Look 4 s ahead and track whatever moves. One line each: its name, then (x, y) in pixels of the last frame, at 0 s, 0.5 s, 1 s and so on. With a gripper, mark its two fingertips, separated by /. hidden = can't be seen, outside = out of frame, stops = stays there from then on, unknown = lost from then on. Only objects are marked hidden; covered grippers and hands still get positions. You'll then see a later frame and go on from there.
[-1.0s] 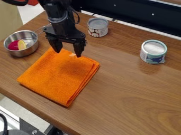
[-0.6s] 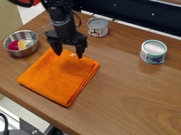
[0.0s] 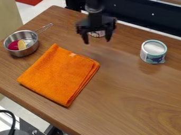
mushroom can with grey lid: (98, 27) (98, 27) (98, 27) (96, 27) (89, 26) (73, 24) (67, 21) stops
black robot gripper: (87, 44)/(108, 41) (101, 41)/(119, 36) (106, 38)/(121, 31) (102, 38)/(115, 30) (92, 35)/(104, 27) (77, 33)/(89, 25) (69, 30)/(82, 22) (71, 32)/(85, 25) (80, 32)/(98, 27)

